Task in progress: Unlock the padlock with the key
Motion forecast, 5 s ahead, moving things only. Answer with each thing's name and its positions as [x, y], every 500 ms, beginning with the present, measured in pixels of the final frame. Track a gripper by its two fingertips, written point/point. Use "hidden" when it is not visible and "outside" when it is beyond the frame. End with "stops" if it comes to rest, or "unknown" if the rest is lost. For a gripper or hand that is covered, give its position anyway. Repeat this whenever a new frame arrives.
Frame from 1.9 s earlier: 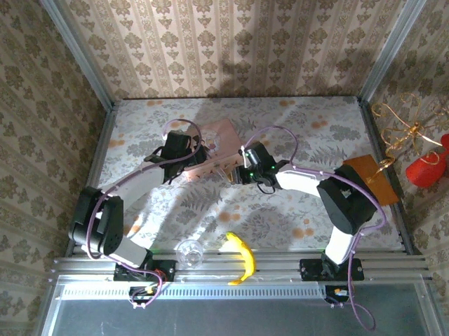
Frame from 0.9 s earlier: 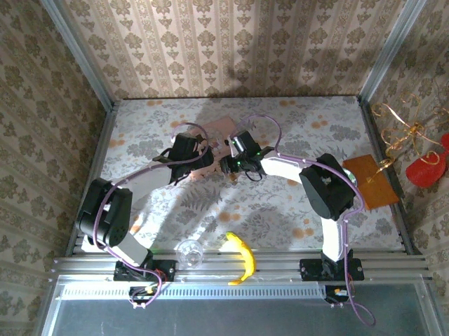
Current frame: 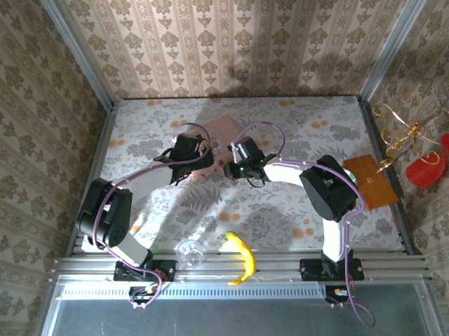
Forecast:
brass padlock with key: [232, 176] [232, 174] [232, 174] [230, 176] [228, 176] [226, 175] [225, 174] [225, 172] [226, 169] [227, 165] [227, 164]
robot's left gripper: [185, 162]/[207, 156] [185, 162]/[207, 156] [185, 162]/[207, 157] [184, 162]/[207, 157] [184, 162]/[206, 157] [182, 163]/[205, 158] [181, 164]/[203, 158] [180, 164]/[202, 158] [179, 164]/[202, 158] [178, 164]/[201, 157] [174, 157]/[197, 155]
robot's right gripper: [227, 171]/[230, 170] [225, 167]/[228, 166] [225, 168]/[228, 168] [226, 171]/[228, 171] [226, 171]/[226, 171] [226, 171]/[226, 171] [226, 170]/[226, 170] [226, 169]/[227, 169] [230, 164]/[230, 164] [229, 160]/[229, 160] [228, 158]/[228, 158]

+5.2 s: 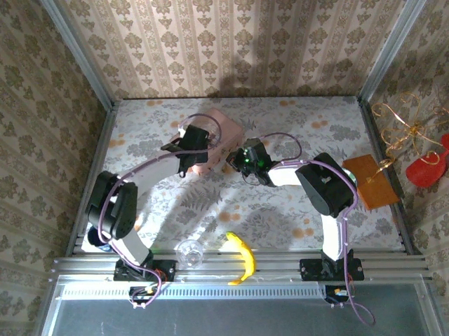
brass padlock with key: [227, 164] [227, 162] [227, 159] [235, 146] [245, 148] [268, 166] [281, 174] [279, 169] stops
robot's left gripper: [176, 151]/[199, 151] [184, 150]/[199, 150] [186, 150]/[198, 149] [185, 151]/[197, 150] [182, 152]/[195, 151] [175, 157]/[192, 155] [168, 162]/[190, 160] [160, 165]/[184, 159] [156, 167]/[178, 157] [160, 167]/[180, 156] [167, 159]/[183, 150]
robot's right gripper: [229, 158]/[229, 158] [229, 156]/[229, 156] [229, 152]/[229, 152] [238, 141]/[238, 141] [246, 143]/[246, 143] [269, 156]/[269, 156] [285, 168]/[285, 168] [279, 164]/[283, 164] [271, 157]/[284, 156] [231, 121]/[249, 120] [220, 120]/[233, 119]

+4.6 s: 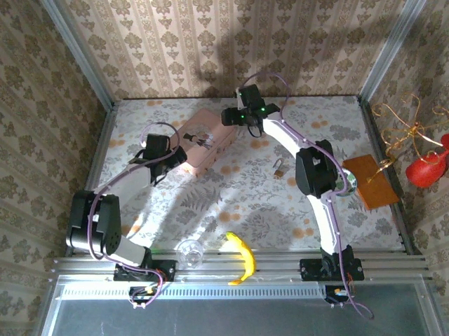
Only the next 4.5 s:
pink metal case: [201, 141] [204, 141] [214, 143] [221, 145] stops
robot's left gripper: [161, 166]/[180, 155] [169, 157]/[183, 149] [181, 146]/[192, 141] [192, 143]/[206, 138] [155, 142]/[177, 133] [122, 176]/[148, 167] [124, 168]/[149, 163] [130, 162]/[154, 160] [137, 156]/[161, 157] [140, 155]/[164, 157]
robot's right gripper: [226, 118]/[242, 117] [221, 122]/[231, 122] [238, 135]/[244, 135] [248, 147]/[260, 149] [274, 149]/[299, 151] [303, 170]/[330, 173] [315, 160]/[341, 165] [310, 159]/[335, 162] [300, 154]/[324, 155] [299, 155]/[323, 155]

